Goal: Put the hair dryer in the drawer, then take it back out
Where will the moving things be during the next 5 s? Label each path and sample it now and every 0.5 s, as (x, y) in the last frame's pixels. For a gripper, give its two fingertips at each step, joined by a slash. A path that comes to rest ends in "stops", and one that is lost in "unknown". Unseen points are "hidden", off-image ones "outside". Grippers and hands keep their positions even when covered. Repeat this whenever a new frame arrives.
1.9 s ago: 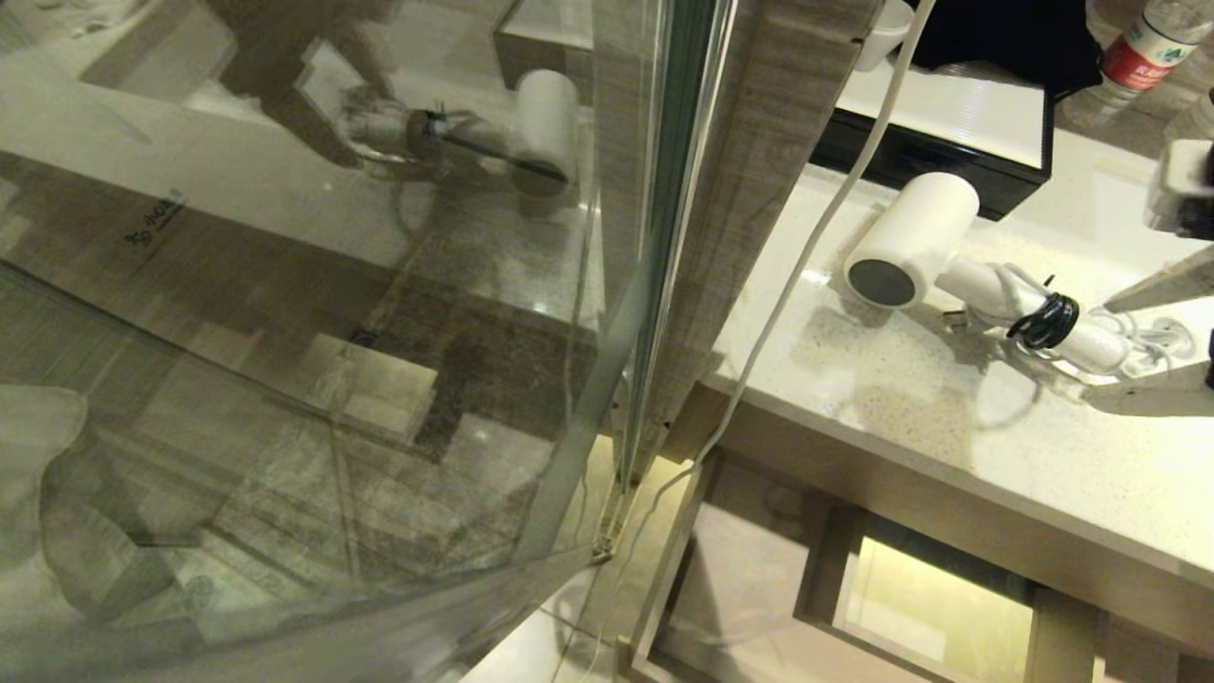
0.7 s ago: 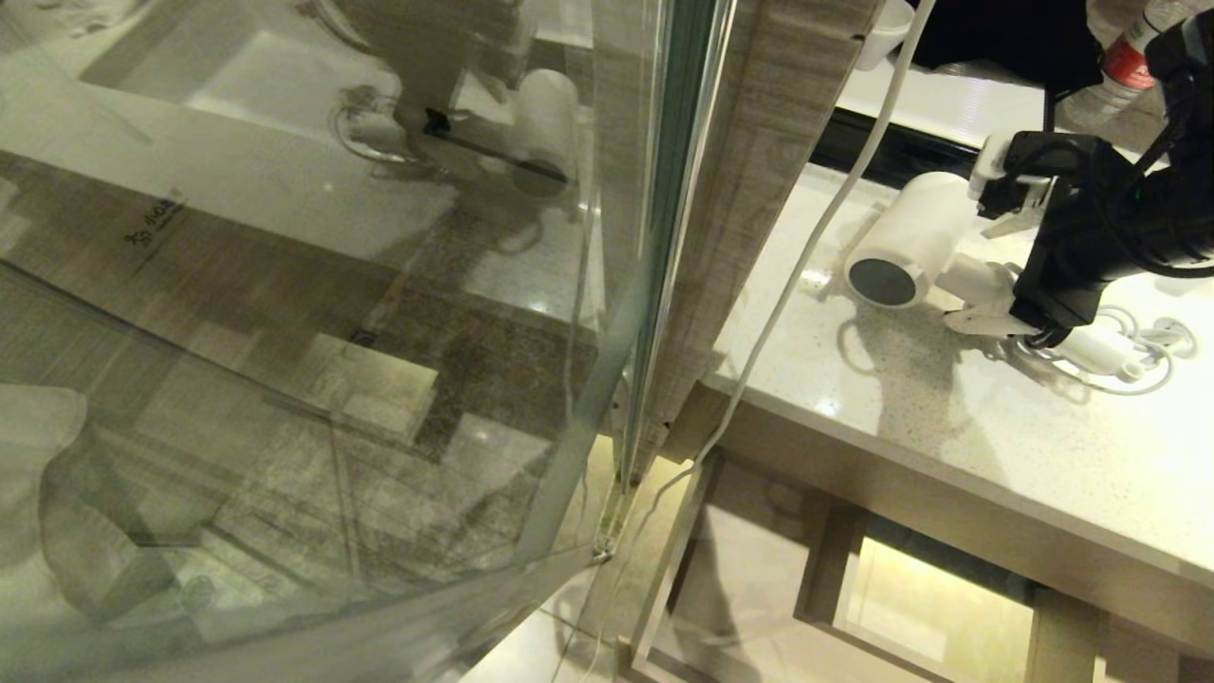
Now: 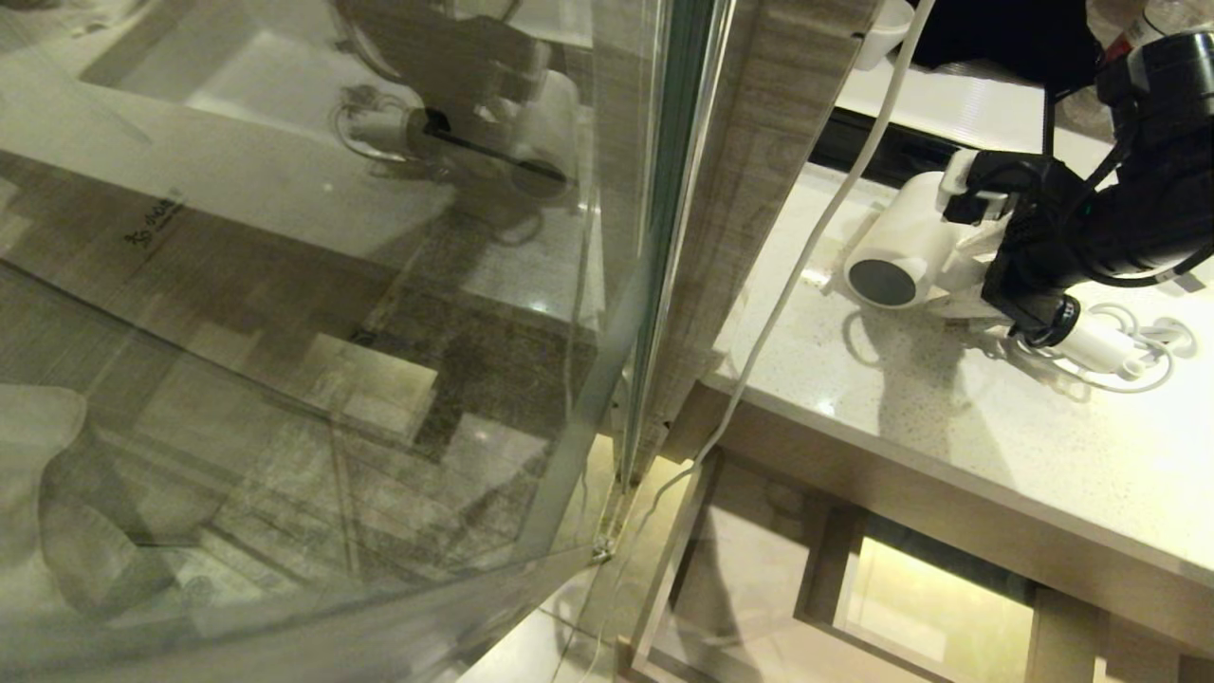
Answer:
white hair dryer: (990, 283) (1010, 272) (1087, 257) (1160, 257) (1201, 281) hidden hidden hidden hidden hidden hidden
wooden drawer: (910, 630) (910, 630) (908, 614) (906, 591) (902, 556) (900, 523) (895, 489) (892, 465) (895, 456) (902, 452) (911, 446)
robot's right gripper: (918, 309)/(940, 258) (940, 291)/(957, 256) (1007, 295)/(1030, 257) (1138, 306)/(1175, 259) outside outside outside outside outside outside outside

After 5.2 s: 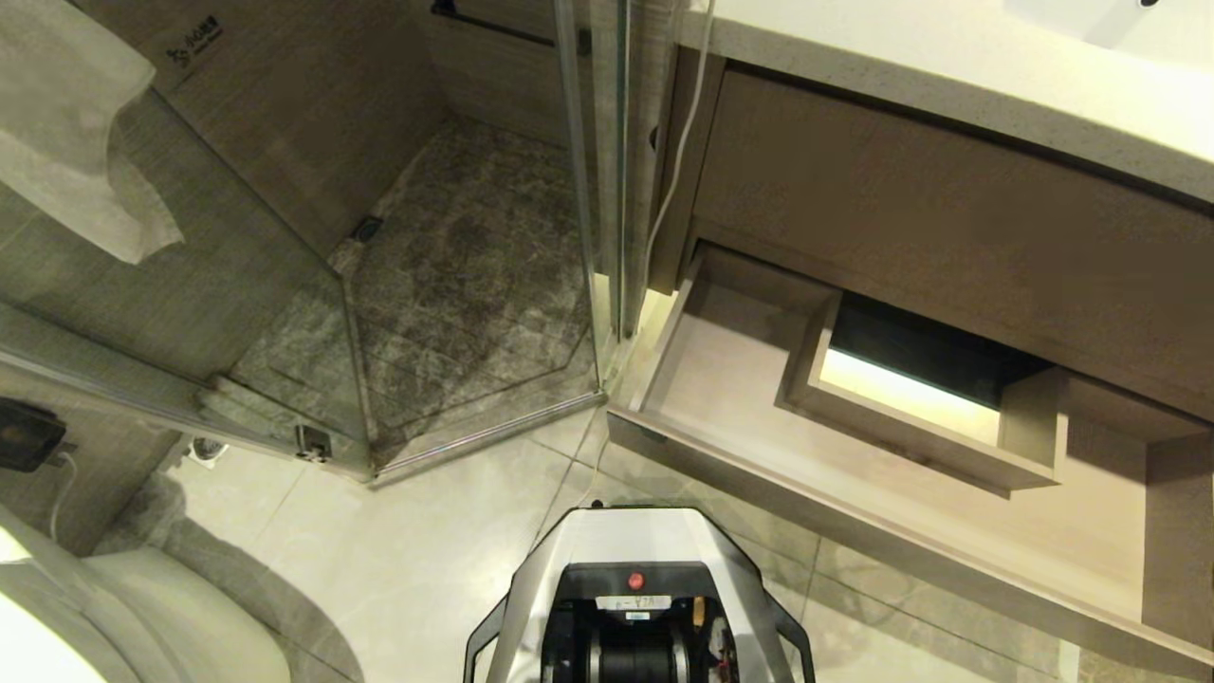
wooden drawer: (914, 444) (927, 440) (940, 440) (963, 462) (983, 480) (998, 492) (1011, 501) (1017, 505) (980, 493) (908, 468) (835, 443)

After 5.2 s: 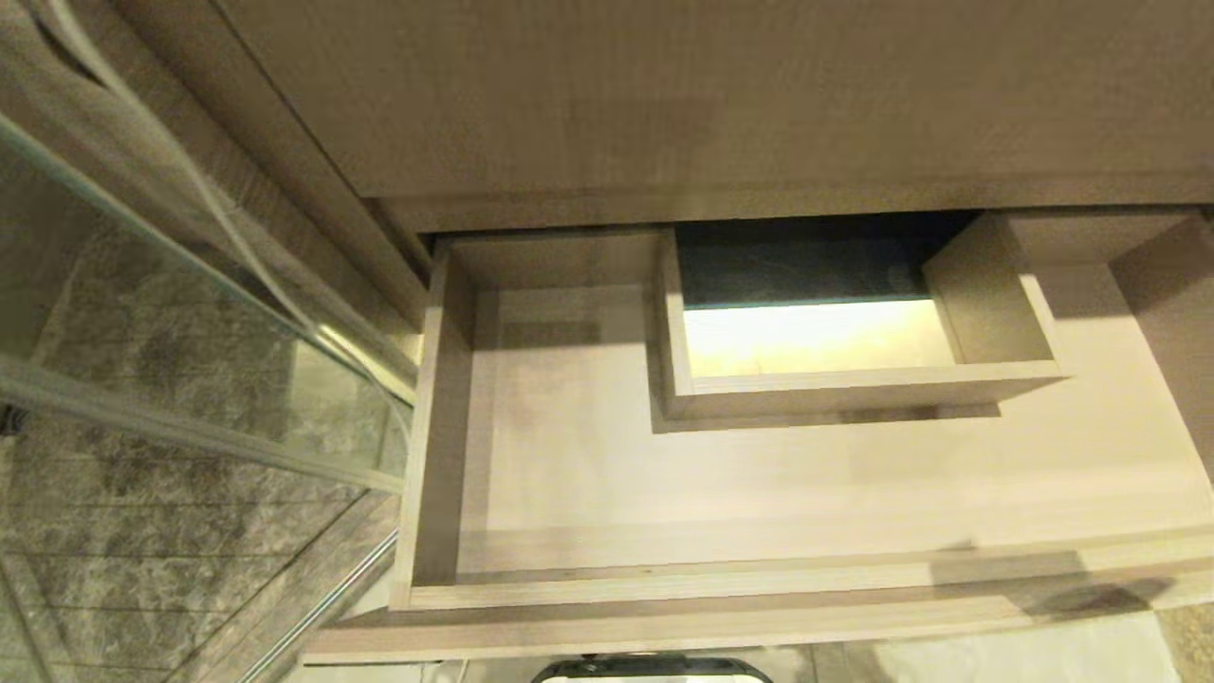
white hair dryer: hidden hidden hidden hidden (1209, 429) (1208, 414) (1190, 311) (1134, 225) (1058, 163) (959, 129) (860, 130)
wooden drawer: (806, 433) (664, 418) (522, 404) (450, 405) (512, 407) (531, 404) stops
robot's right gripper: outside outside outside outside outside outside outside (1082, 221)/(1121, 206) (988, 151)/(1017, 138) (901, 111)/(927, 99) (819, 123)/(843, 111)

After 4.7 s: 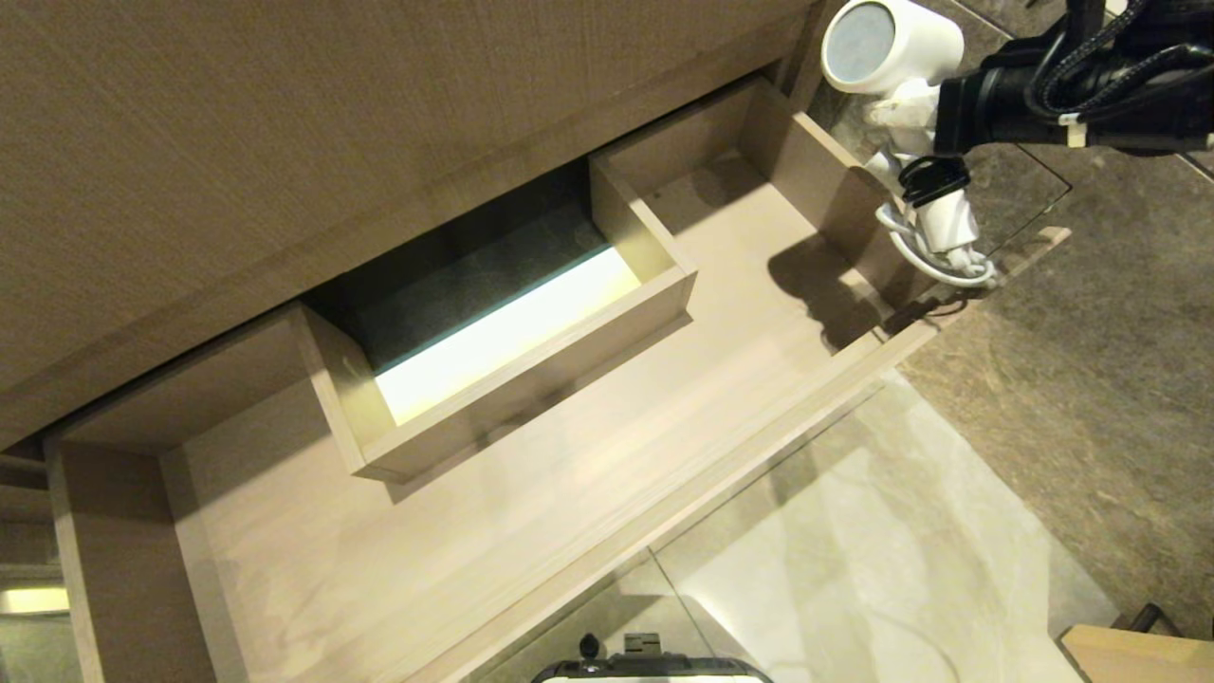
white hair dryer: (910, 120) (831, 152) (795, 202) (773, 237) (742, 262) (742, 262) (742, 262) (740, 261) (736, 260) (671, 255) (613, 252)
wooden drawer: (531, 404) (531, 404) (531, 404) (531, 404) (531, 404) (531, 404) (531, 404) (529, 404) (525, 404) (464, 404) (412, 406)
robot's right gripper: (861, 110)/(886, 99) (784, 149)/(807, 138) (758, 197)/(779, 186) (748, 228)/(767, 218) (739, 245)/(773, 226) (789, 190)/(842, 170) (943, 179)/(983, 169) outside outside outside outside

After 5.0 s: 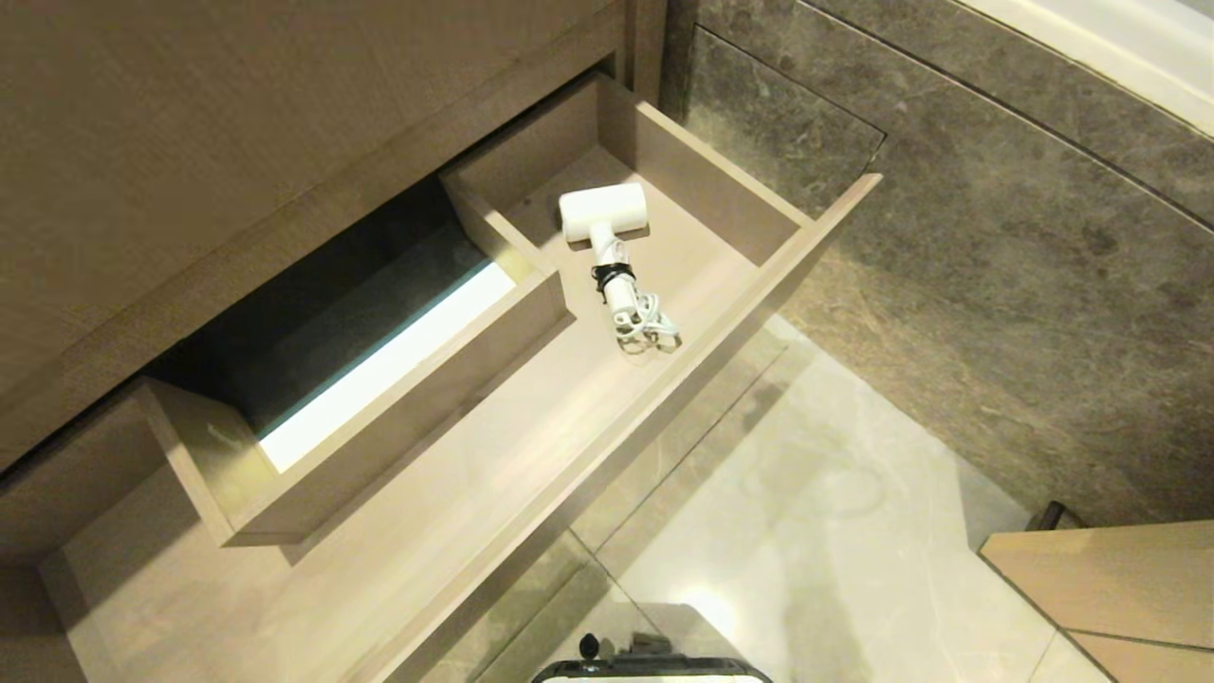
white hair dryer: (613, 252) (634, 252) (740, 274) (853, 297) (950, 317) (950, 317) (950, 317) (945, 307) (924, 269) hidden hidden
wooden drawer: (412, 406) (431, 404) (526, 409) (626, 413) (713, 417) (713, 417) (713, 417) (709, 404) (687, 330) (667, 254) (664, 235)
robot's right gripper: outside outside outside outside outside outside (1078, 516)/(1081, 516) (1039, 508)/(1042, 507) (982, 343)/(984, 342) (986, 326)/(988, 325) (1024, 384)/(1026, 383)

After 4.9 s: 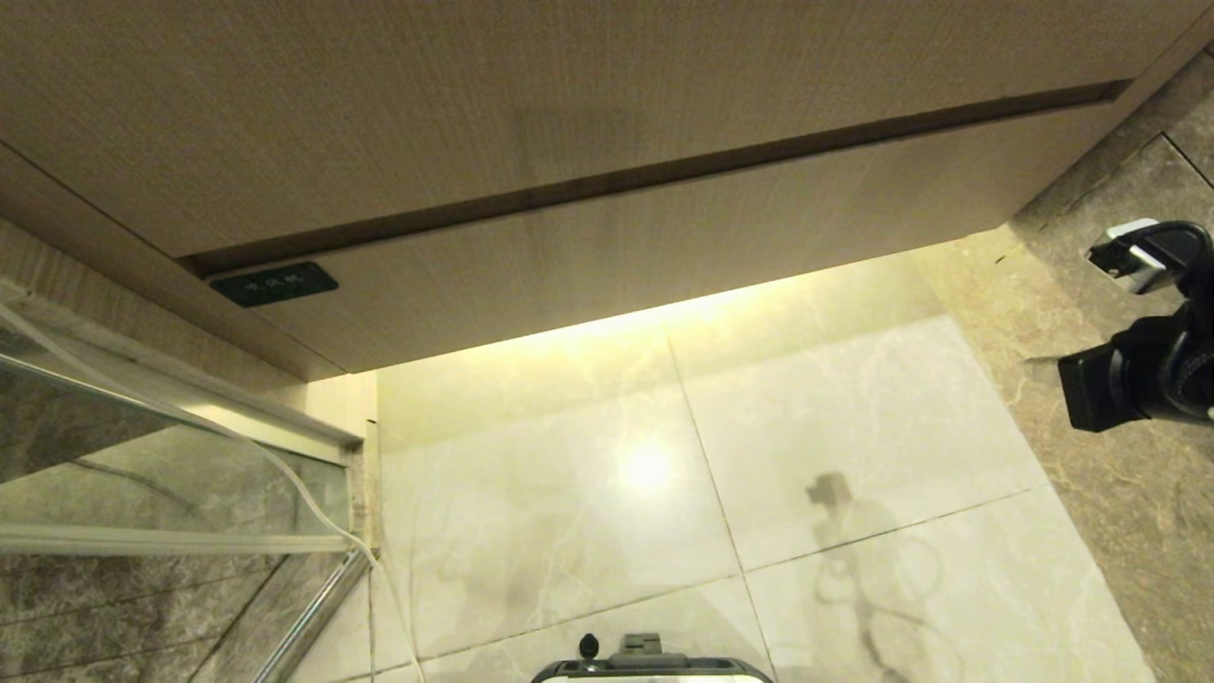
robot's right gripper: (1009, 369)/(1012, 368) (1100, 442)/(1103, 441) outside outside outside outside outside outside outside outside (992, 372)/(1019, 282)

